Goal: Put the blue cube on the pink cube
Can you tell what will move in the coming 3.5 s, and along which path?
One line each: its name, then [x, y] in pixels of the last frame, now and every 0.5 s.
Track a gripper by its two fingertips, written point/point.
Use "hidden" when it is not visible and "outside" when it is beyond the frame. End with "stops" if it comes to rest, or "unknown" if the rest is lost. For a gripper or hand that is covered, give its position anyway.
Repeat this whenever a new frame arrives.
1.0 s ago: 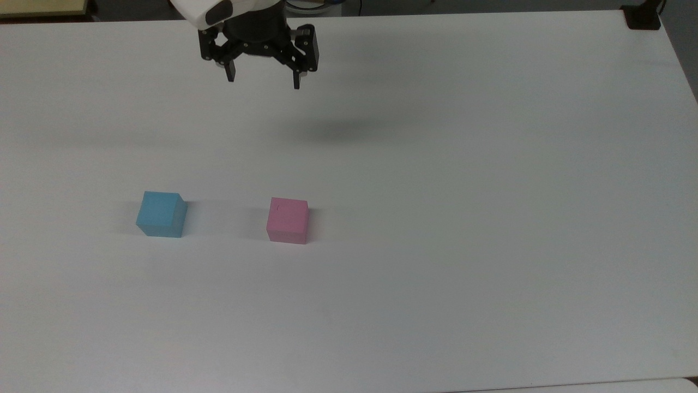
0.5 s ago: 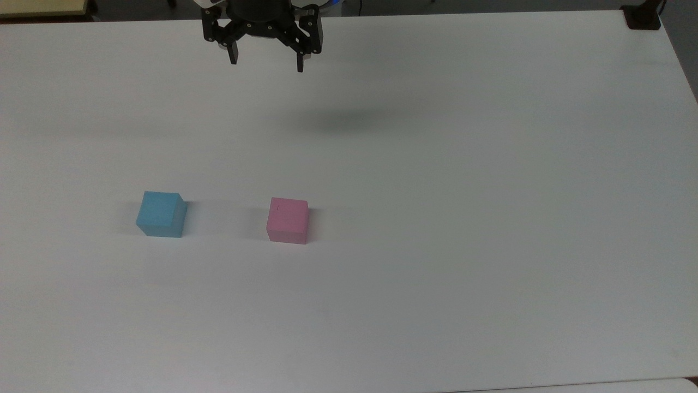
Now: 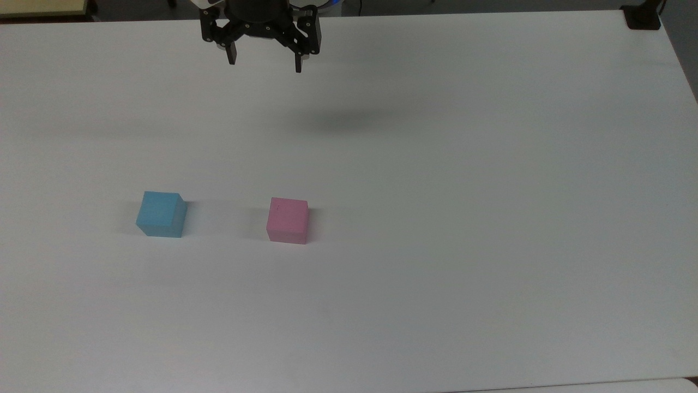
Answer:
blue cube: [161, 214] [161, 214] [161, 214] [161, 214] [161, 214] [176, 215] [263, 203] [286, 203]
gripper: [234, 59]/[295, 66] [174, 108]/[232, 116] [132, 168]/[184, 178] [137, 184]/[187, 193] [138, 197]/[187, 208] [152, 214]/[182, 223] [253, 195]/[285, 200] [268, 198]/[305, 204]

